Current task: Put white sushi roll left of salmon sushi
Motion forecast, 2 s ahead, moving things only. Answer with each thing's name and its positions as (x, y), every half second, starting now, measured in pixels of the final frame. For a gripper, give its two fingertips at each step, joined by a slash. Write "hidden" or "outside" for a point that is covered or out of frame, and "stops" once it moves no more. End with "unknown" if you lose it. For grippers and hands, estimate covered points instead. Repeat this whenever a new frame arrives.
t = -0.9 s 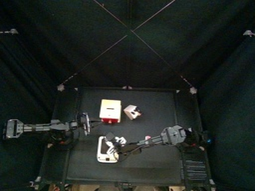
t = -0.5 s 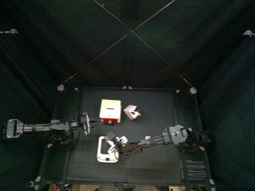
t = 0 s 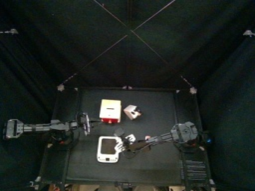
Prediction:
robot's right gripper: (115, 144)/(121, 140) (127, 142)/(134, 139) (134, 141)/(141, 139) stops

